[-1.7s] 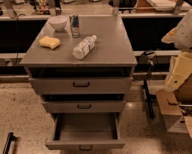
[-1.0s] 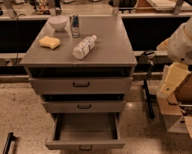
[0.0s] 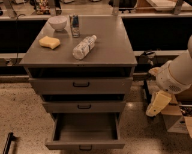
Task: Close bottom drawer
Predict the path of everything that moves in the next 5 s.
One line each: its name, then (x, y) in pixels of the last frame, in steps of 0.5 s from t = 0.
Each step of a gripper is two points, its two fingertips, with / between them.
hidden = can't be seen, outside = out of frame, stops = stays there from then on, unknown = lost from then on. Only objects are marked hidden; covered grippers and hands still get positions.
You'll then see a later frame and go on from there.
robot gripper: (149, 71)/(148, 115) (147, 86)/(143, 128) (143, 94)/(138, 134) (140, 98)/(134, 136) (136, 101)/(129, 138) (131, 110)/(123, 147) (129, 110)/(120, 147) (124, 114)/(119, 151) (120, 119)/(121, 153) (119, 123)/(122, 153) (116, 128)/(120, 153)

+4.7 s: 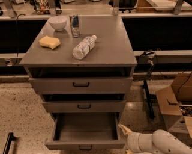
robot gripper: (119, 125)/(122, 153) (115, 129)/(119, 153) (112, 133)/(115, 153) (109, 137)/(111, 153) (106, 140)/(108, 153) (102, 147)/(104, 153) (100, 153)/(101, 153) (100, 153)/(101, 153) (100, 153)/(100, 153) (99, 152)/(100, 153) (99, 151)/(99, 153)

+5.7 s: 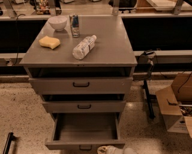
gray drawer with black handle: (85, 131) (85, 130) (86, 128) (86, 124) (86, 121) (86, 121) (86, 121) (86, 119) (86, 117) (86, 115) (86, 115)
robot gripper: (98, 149)/(98, 152) (97, 147)/(97, 149) (96, 143)/(96, 145) (96, 138)/(96, 140) (97, 132)/(97, 134) (96, 133)/(96, 134) (95, 133)/(94, 135) (95, 131)/(94, 133) (95, 128)/(94, 130) (94, 125)/(93, 127) (93, 124)/(93, 126)

